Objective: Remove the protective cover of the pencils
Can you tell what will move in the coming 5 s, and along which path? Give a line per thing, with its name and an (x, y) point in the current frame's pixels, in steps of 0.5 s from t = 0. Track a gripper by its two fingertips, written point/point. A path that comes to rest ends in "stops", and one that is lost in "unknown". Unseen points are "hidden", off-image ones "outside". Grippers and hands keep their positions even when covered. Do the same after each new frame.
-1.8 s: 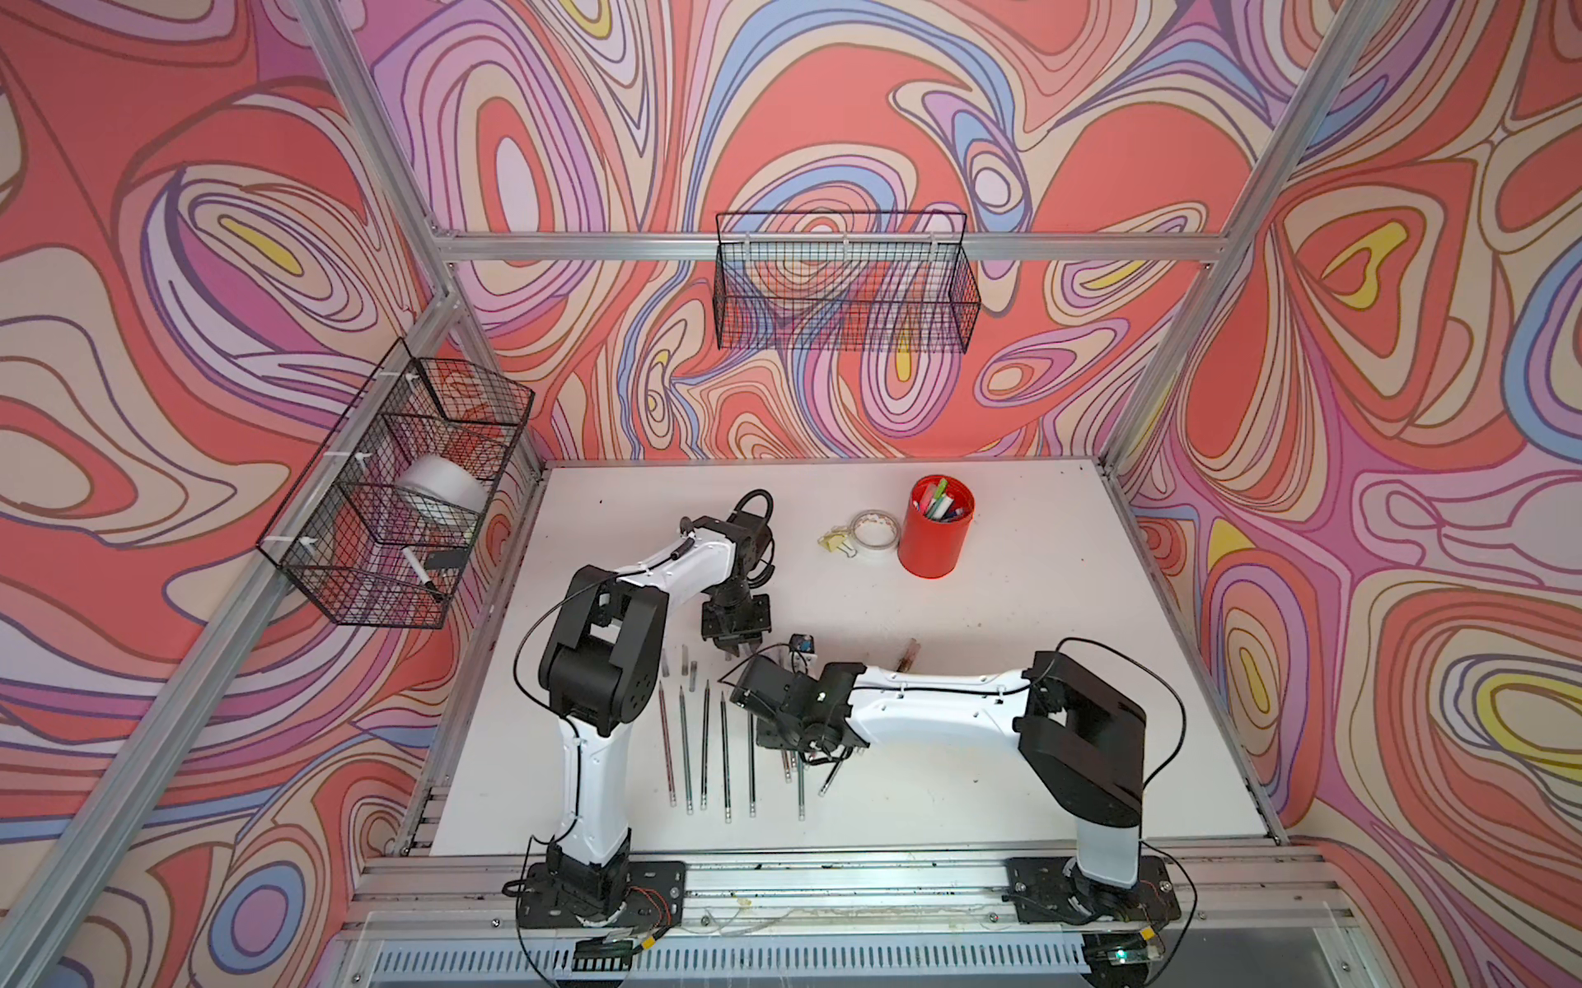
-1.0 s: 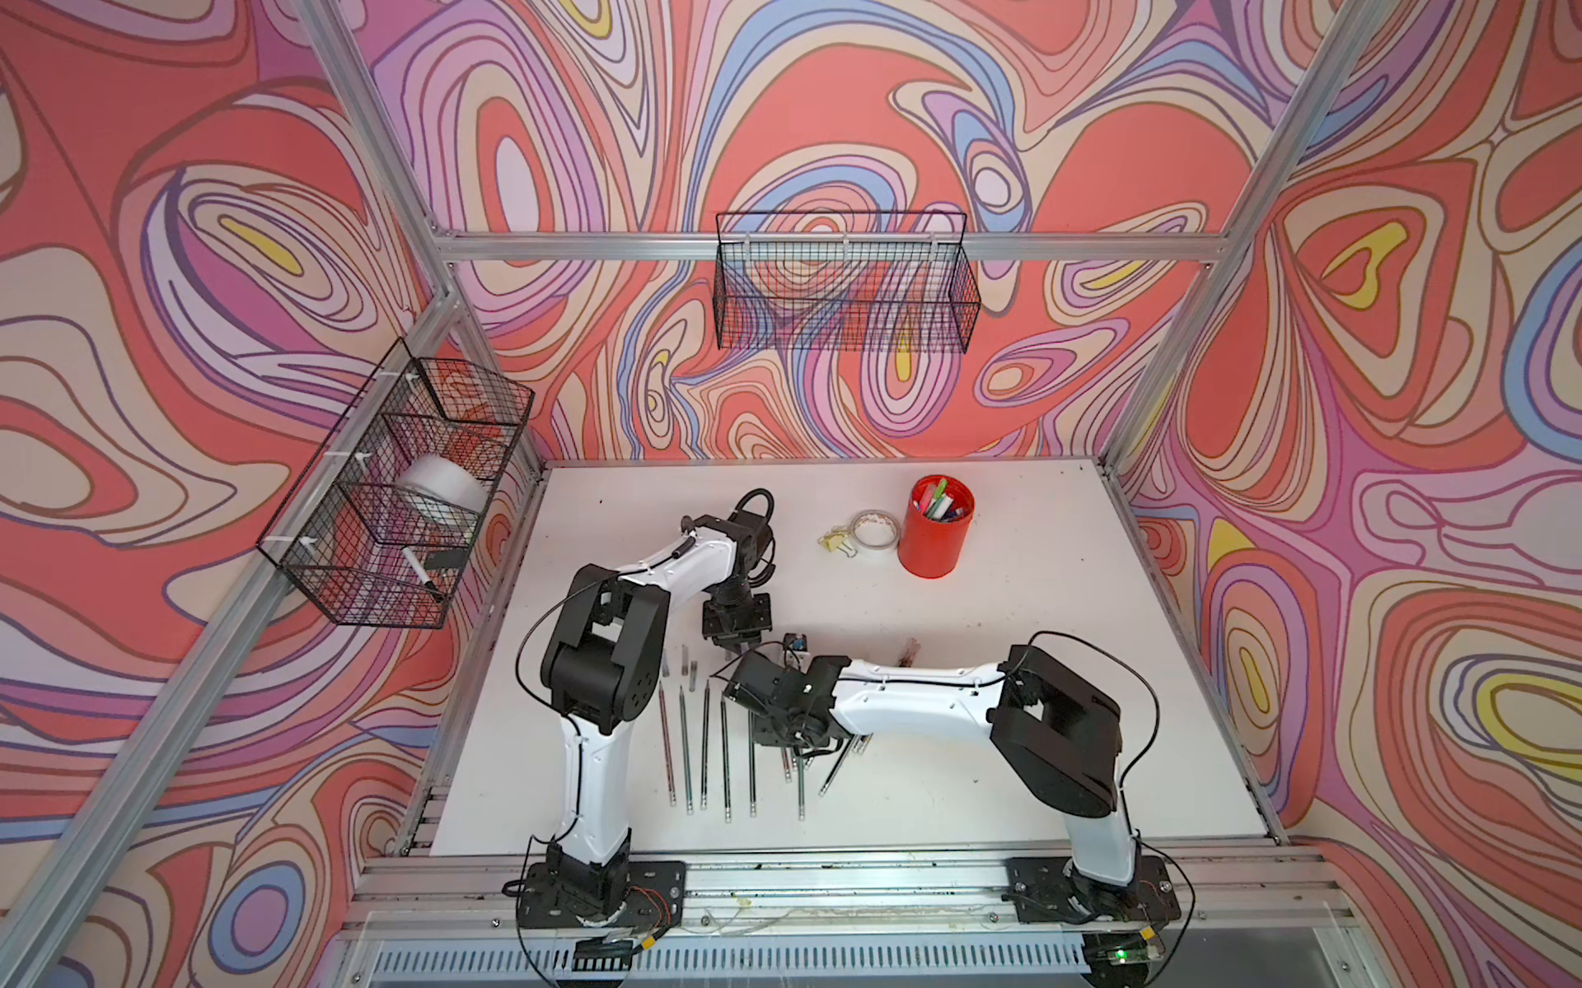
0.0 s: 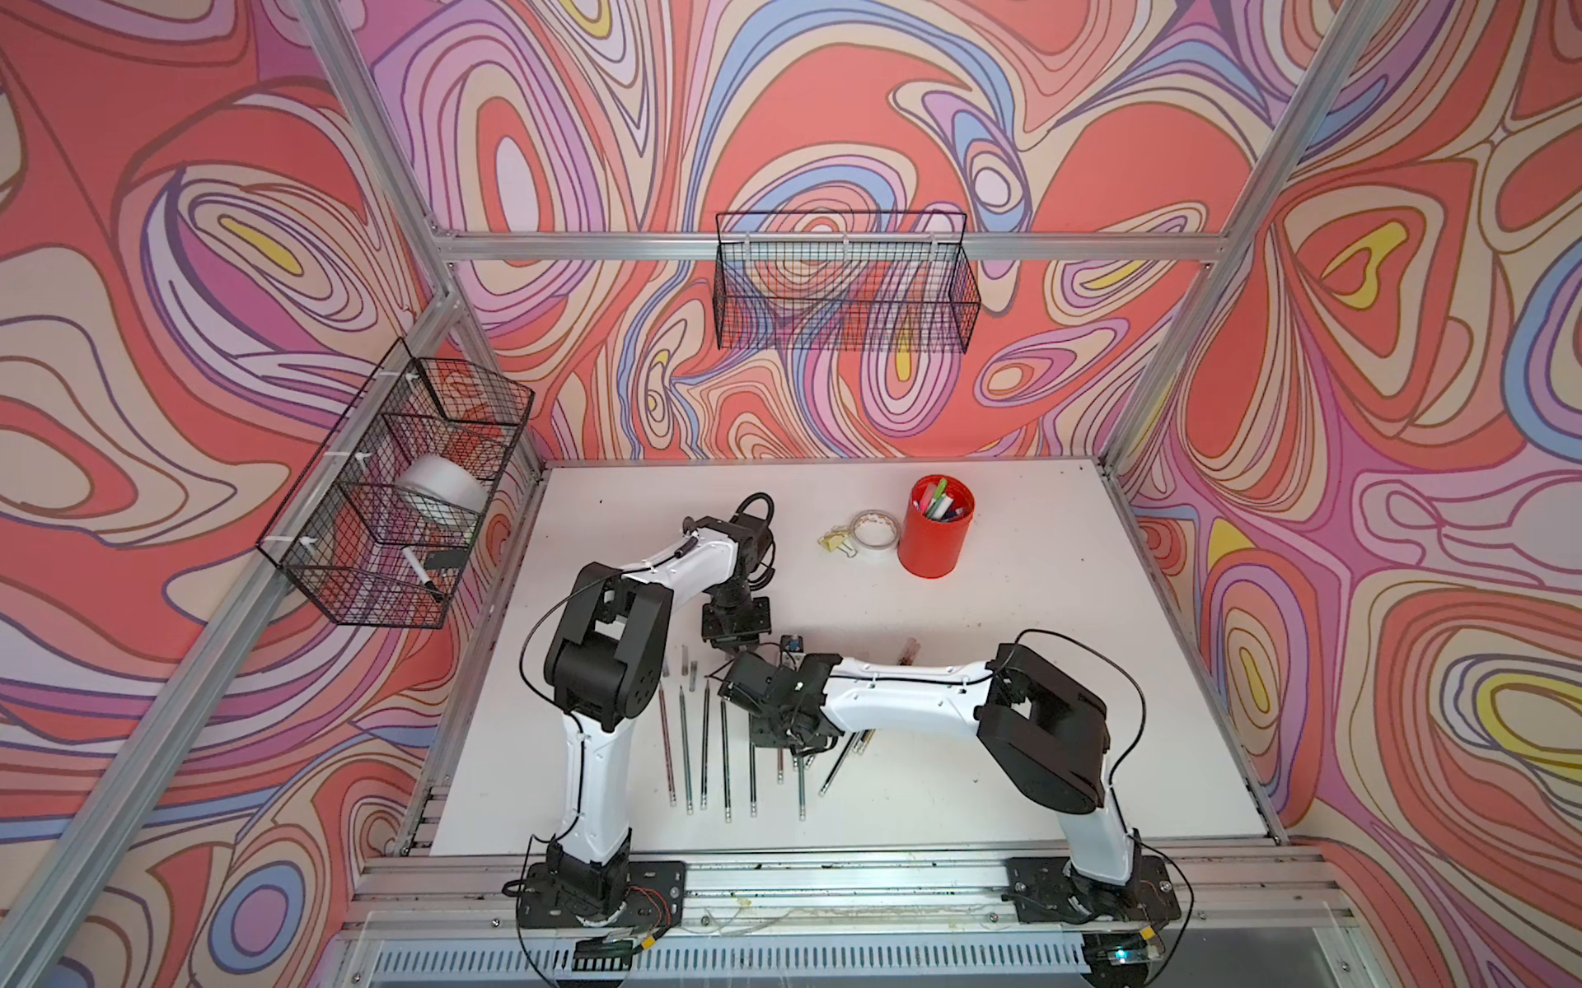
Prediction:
red pencil: (776, 721) (771, 721) (771, 717) (770, 709) (762, 690) (755, 682) (751, 682) (752, 681) (756, 677) (749, 677) (779, 711)
translucent pencil cap: hidden hidden hidden hidden (755, 627) (748, 617) (746, 617) (749, 617) (751, 615) (747, 615) (747, 595)
robot's left gripper: (742, 657)/(752, 656) (742, 657)/(752, 656) (739, 652)/(755, 650) (739, 622)/(761, 619) (743, 605)/(773, 599) (753, 610)/(784, 603) (762, 614)/(780, 609) (766, 613)/(770, 612) (766, 613)/(770, 612) (764, 612)/(768, 611) (758, 587)/(762, 586)
robot's right gripper: (777, 730)/(780, 730) (773, 730)/(775, 730) (774, 726)/(776, 726) (773, 721)/(775, 721) (761, 706)/(762, 706) (753, 693)/(755, 693) (747, 689)/(748, 689) (749, 689)/(751, 689) (740, 684)/(754, 685) (743, 685)/(745, 685) (771, 721)/(773, 722)

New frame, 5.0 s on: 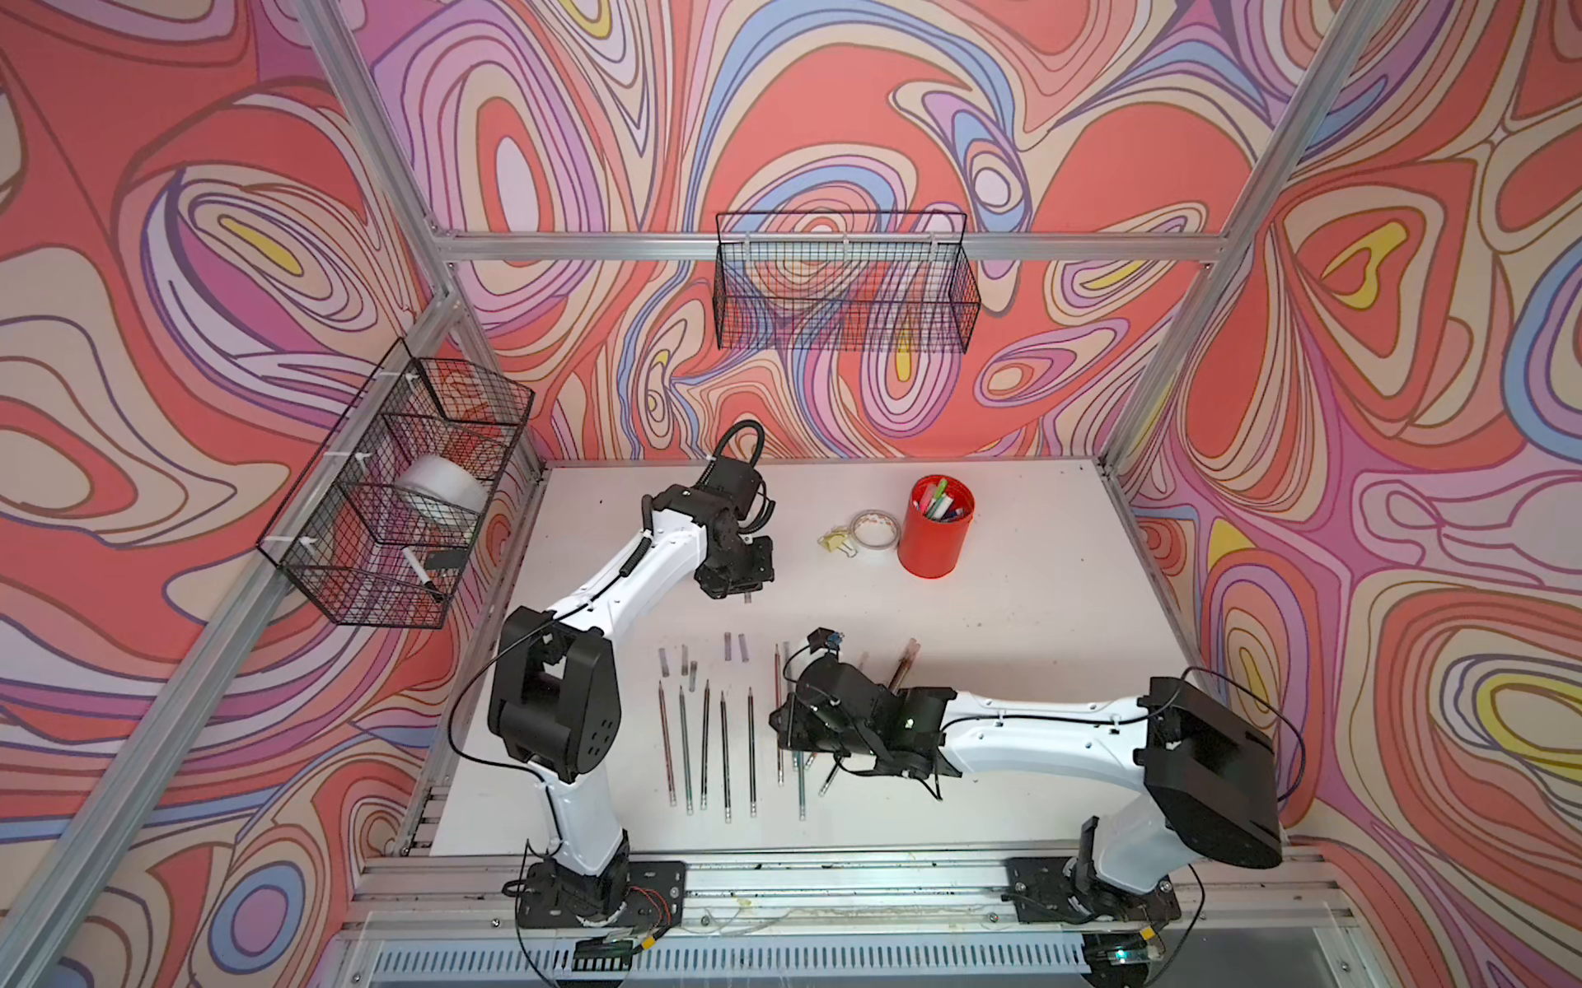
red pencil: (779, 711) (772, 740) (780, 752) (761, 757) stops
translucent pencil cap: (747, 595) (751, 617) (754, 629) (760, 638) (765, 644) (766, 645) hidden hidden hidden hidden hidden
robot's left gripper: (758, 587)/(762, 586) (758, 615)/(762, 614) (758, 630)/(762, 630) (761, 637)/(765, 637) (763, 646)/(767, 646) (760, 650)/(768, 650) (759, 647)/(770, 647) (753, 641)/(771, 641) (748, 613)/(767, 613) (734, 589)/(757, 589) (712, 573)/(747, 570)
robot's right gripper: (771, 721)/(773, 722) (767, 745)/(769, 746) (775, 763)/(779, 764) (768, 756)/(779, 757) (781, 703)/(808, 708) (792, 705)/(810, 708) (783, 708)/(792, 709) (790, 717)/(795, 717) stops

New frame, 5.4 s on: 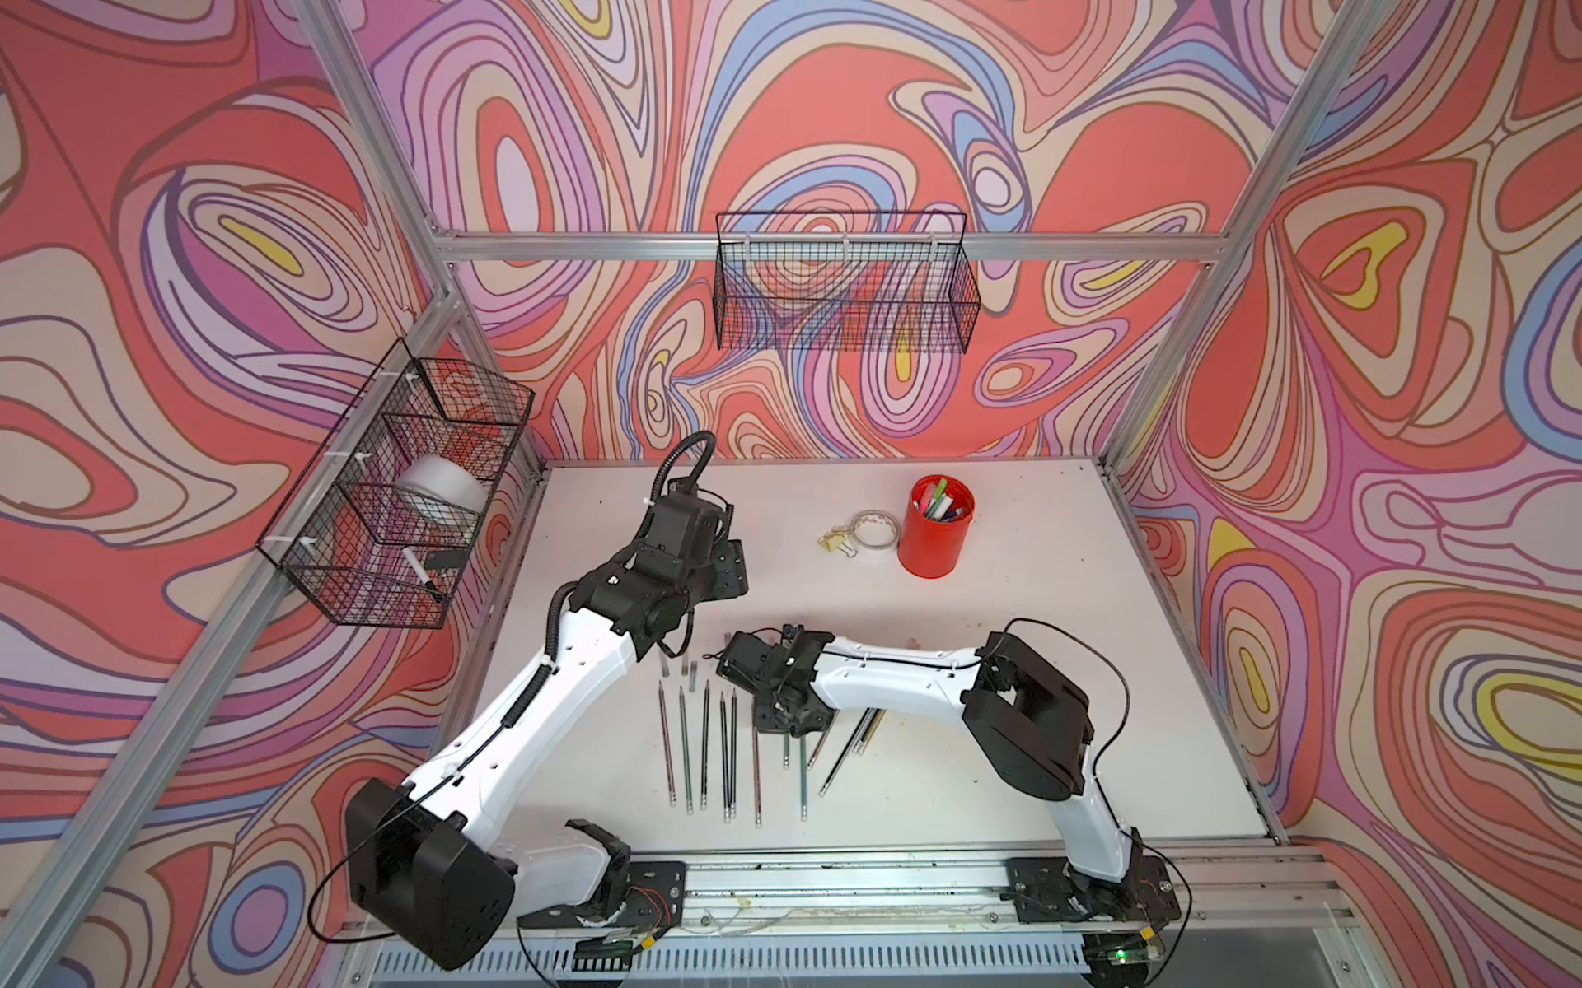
green pencil: (784, 706) (784, 706) (778, 689) (768, 666) (765, 655) (761, 649) (756, 646) (756, 642) (758, 647) (766, 695) (779, 743)
robot's left gripper: (694, 564)/(739, 558) (684, 559)/(736, 551) (711, 556)/(764, 552) (733, 568)/(781, 563) (747, 573)/(790, 569) (763, 573)/(796, 569) (773, 570)/(787, 568) (779, 565)/(783, 564) (780, 565)/(784, 565) (770, 568)/(774, 567) (765, 580)/(769, 579)
robot's right gripper: (785, 721)/(788, 721) (782, 720)/(784, 720) (781, 702)/(783, 702) (765, 678)/(767, 678) (763, 661)/(765, 661) (759, 660)/(760, 659) (752, 661)/(754, 661) (747, 657)/(757, 657) (749, 653)/(750, 653) (752, 716)/(754, 716) (776, 748)/(778, 748)

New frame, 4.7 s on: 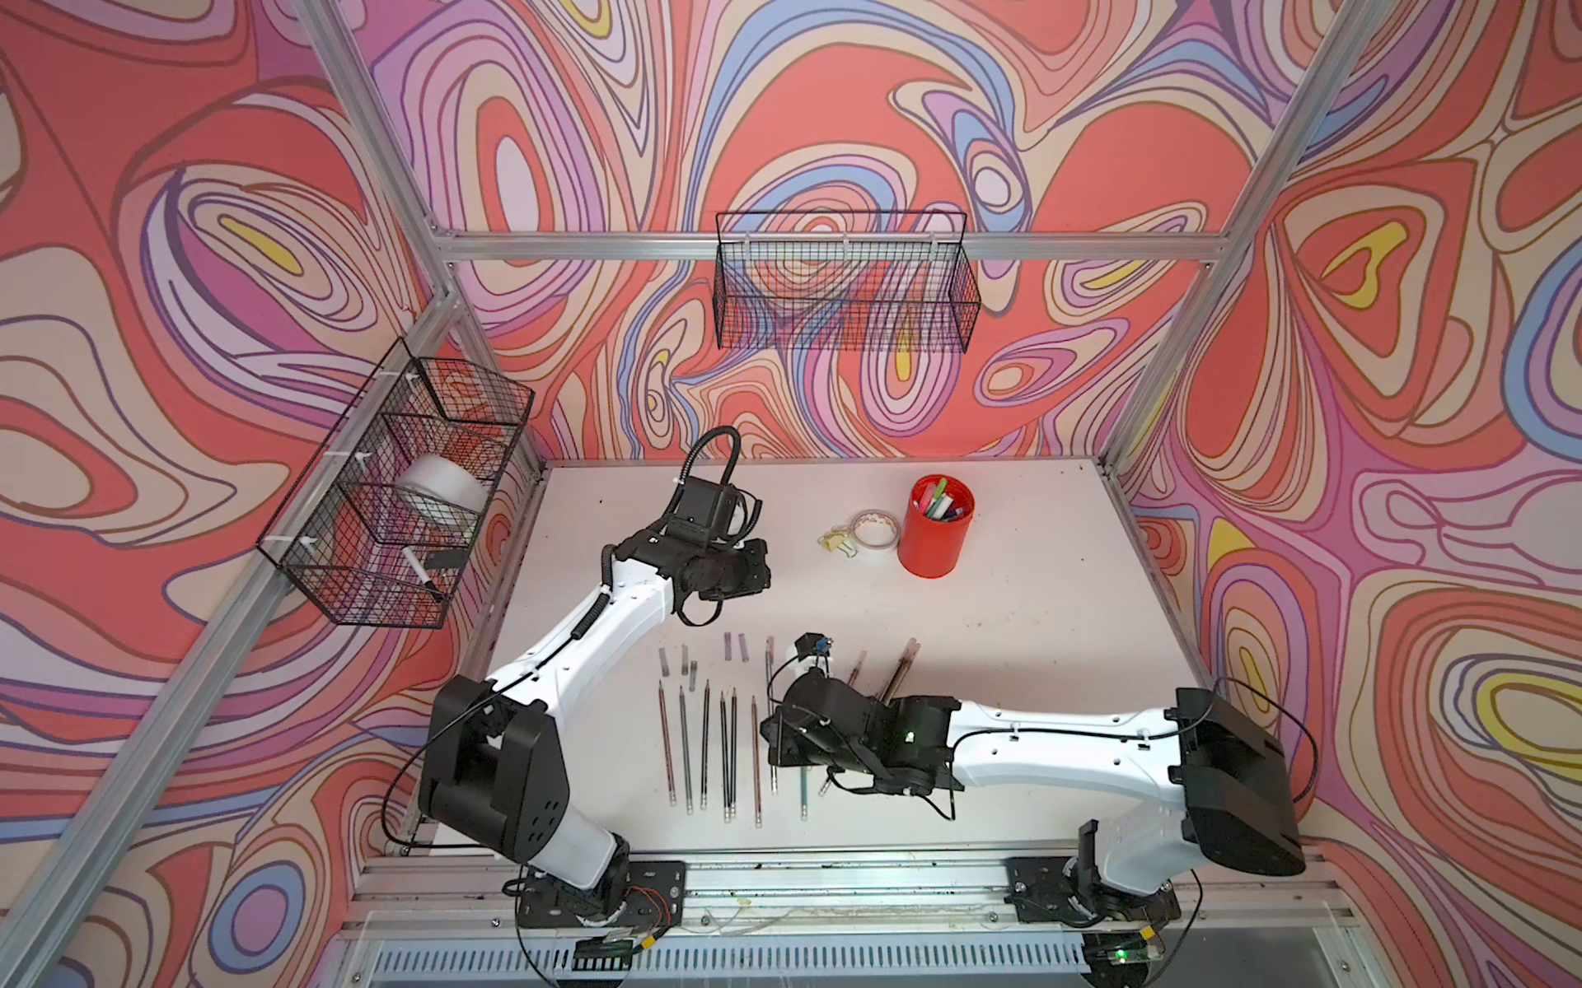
green pencil: (771, 721) (779, 749) (778, 761) stops
translucent pencil cap: hidden hidden (752, 617) (755, 630) (757, 639) stops
robot's left gripper: (765, 575)/(769, 574) (770, 591)/(775, 590) (759, 617)/(764, 617) (759, 630)/(764, 630) (760, 641)/(764, 641) (761, 646)/(765, 646) (759, 648)/(768, 647) (757, 648)/(770, 646) (757, 623)/(773, 621) (755, 620)/(771, 618) (745, 595)/(764, 592)
robot's right gripper: (763, 729)/(765, 729) (778, 758)/(780, 758) (776, 771)/(777, 771) (769, 771)/(778, 771) (771, 761)/(787, 762) (796, 735)/(815, 738) (802, 749)/(821, 751) (799, 756)/(818, 759) (795, 758)/(810, 759) stops

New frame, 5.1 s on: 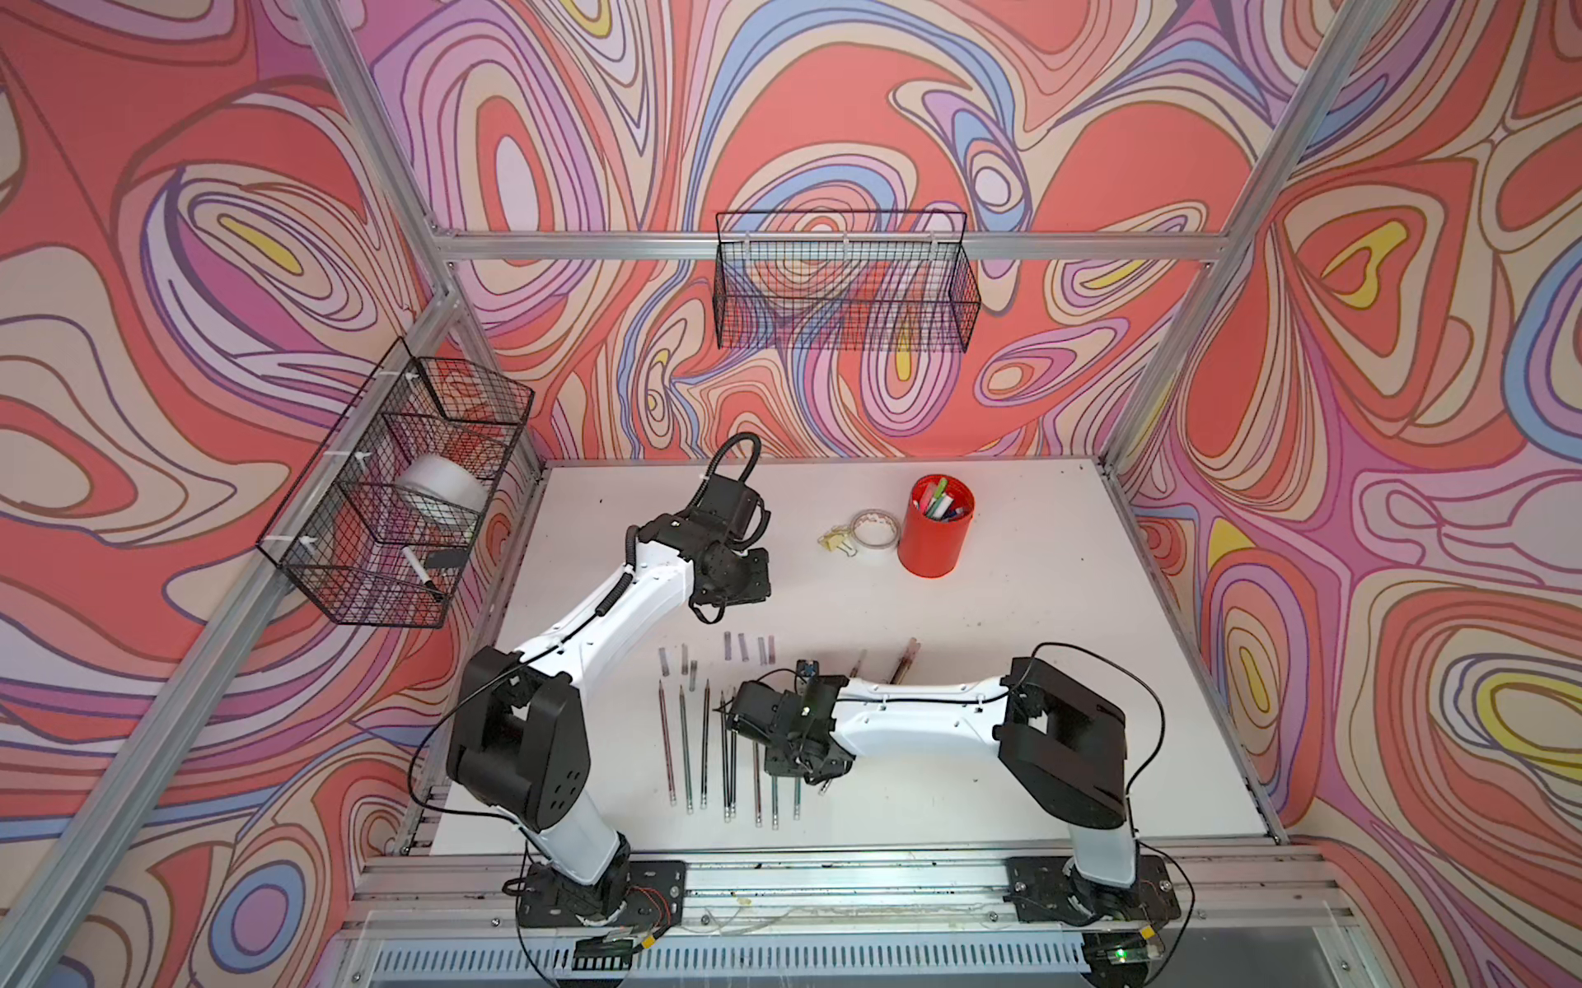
teal pencil: (794, 753) (781, 726) (769, 699) (761, 674) (773, 662) (780, 647) stops
translucent pencil cap: hidden hidden hidden (757, 611) (770, 600) (779, 588) stops
robot's left gripper: (744, 591)/(763, 589) (738, 578)/(760, 575) (754, 569)/(776, 565) (781, 579)/(803, 574) (782, 578)/(806, 573) (784, 582)/(810, 576) (787, 582)/(808, 577) stops
robot's right gripper: (796, 760)/(799, 760) (787, 755)/(788, 755) (773, 716)/(774, 716) (755, 694)/(757, 694) (774, 678)/(776, 678) (779, 658)/(781, 658) (766, 658)/(767, 658) stops

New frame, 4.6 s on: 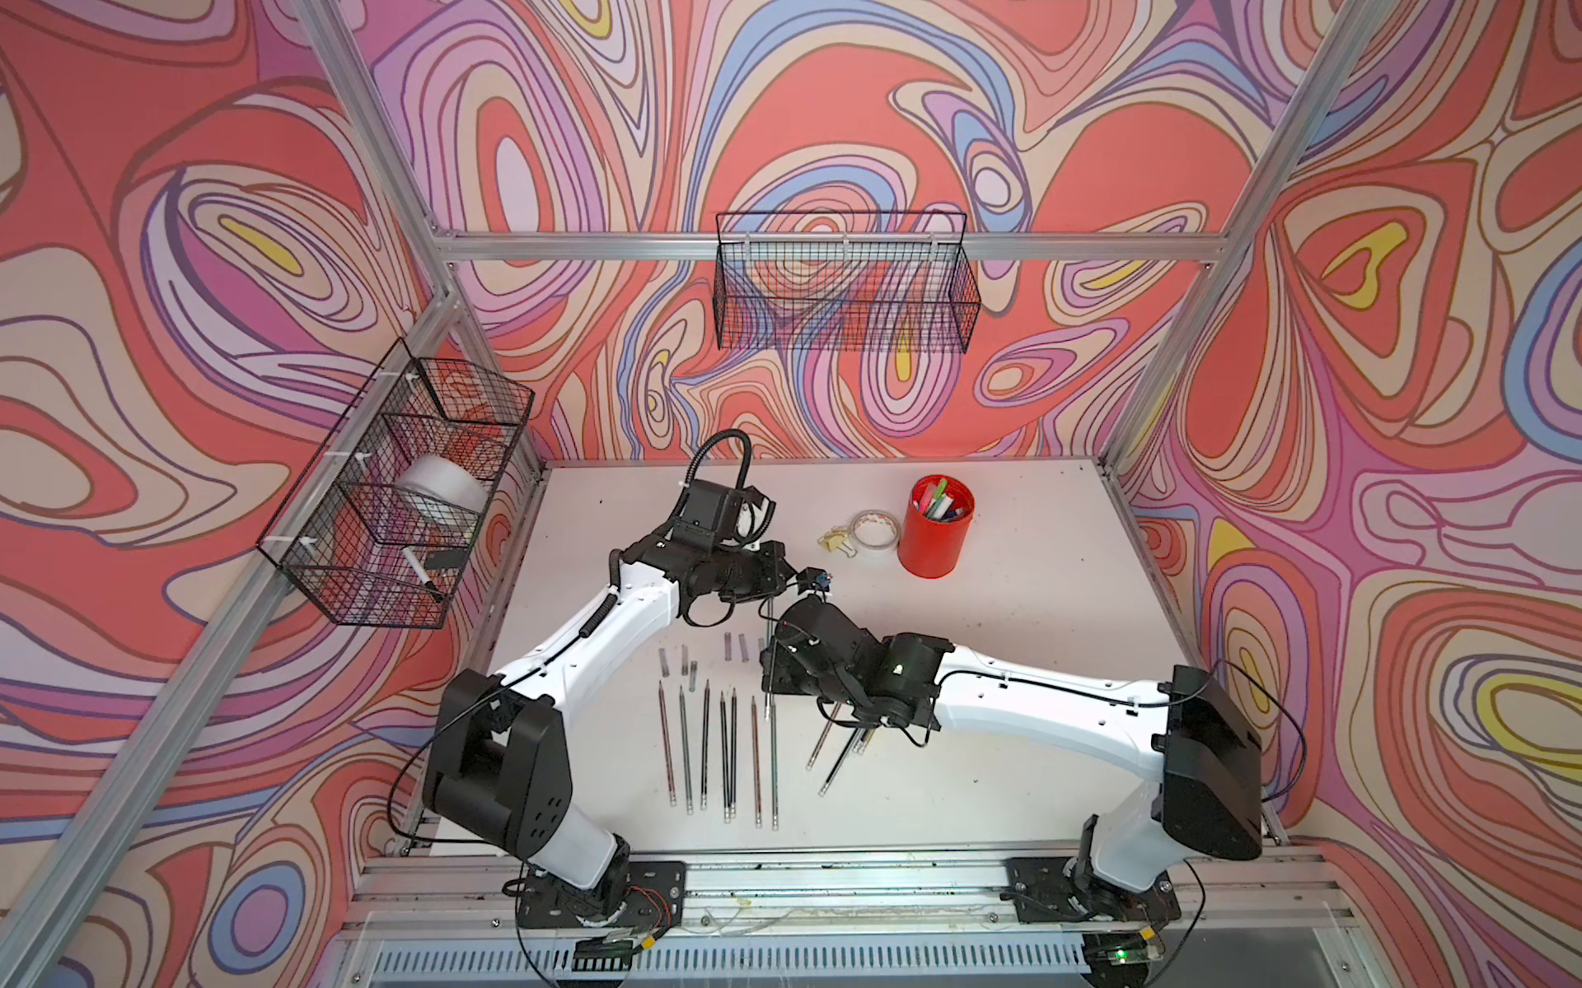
teal pencil: (766, 640) (776, 651) (781, 688) (785, 729) (790, 752) (793, 763) stops
translucent pencil cap: (766, 580) (776, 590) hidden hidden hidden hidden hidden (786, 628) (788, 641) (788, 650) (788, 653)
robot's left gripper: (794, 578)/(797, 578) (797, 586)/(800, 585) (783, 586)/(787, 585) (776, 577)/(780, 576) (778, 597)/(782, 597) (785, 608)/(789, 607) (789, 614)/(793, 613) (795, 626)/(799, 625) (797, 644)/(801, 643) (789, 656)/(793, 656) (789, 656)/(793, 656)
robot's right gripper: (762, 658)/(764, 658) (772, 667)/(774, 667) (773, 717)/(774, 717) (786, 737)/(788, 737) (786, 762)/(788, 762) (792, 777)/(794, 777) (782, 776)/(789, 777) (781, 752)/(795, 754) (838, 727)/(857, 733) (836, 717)/(856, 724) (833, 706)/(852, 713)

